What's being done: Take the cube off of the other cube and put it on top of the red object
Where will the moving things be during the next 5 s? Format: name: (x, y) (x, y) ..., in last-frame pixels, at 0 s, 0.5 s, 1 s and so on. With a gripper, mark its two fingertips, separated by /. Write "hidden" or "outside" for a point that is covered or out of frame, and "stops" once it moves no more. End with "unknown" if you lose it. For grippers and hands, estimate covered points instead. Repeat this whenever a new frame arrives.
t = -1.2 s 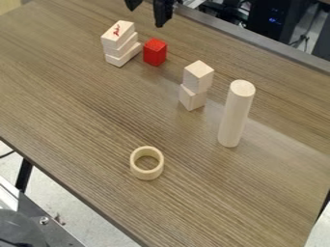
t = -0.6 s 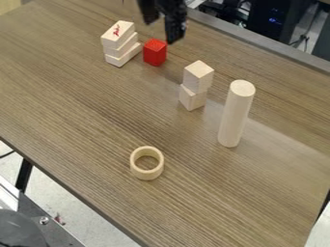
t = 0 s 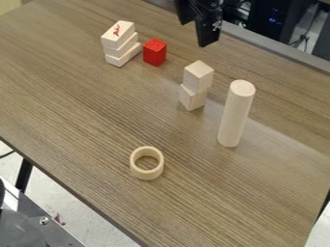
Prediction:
light wooden cube: (199, 77) (199, 77) (199, 77) (199, 77) (197, 76) (195, 71) (189, 48) (178, 38) (167, 31) (160, 31) (159, 33)
black robot gripper: (186, 23)/(206, 45) (188, 36)/(211, 58) (191, 44)/(216, 68) (191, 54)/(216, 76) (190, 61)/(212, 82) (187, 58)/(205, 77) (180, 36)/(200, 54) (169, 28)/(190, 43) (156, 24)/(178, 36) (150, 25)/(171, 35) (149, 27)/(169, 37)

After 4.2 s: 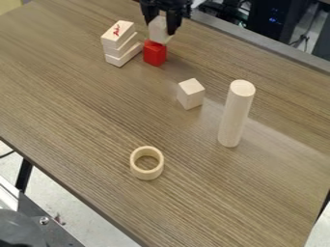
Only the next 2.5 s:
light wooden cube: (161, 30) (160, 32) (158, 34) (157, 35) stops
black robot gripper: (151, 24)/(172, 34) (150, 26)/(171, 36) (148, 28)/(169, 38) (146, 29)/(168, 40) (144, 30)/(169, 41) (142, 31)/(170, 43)

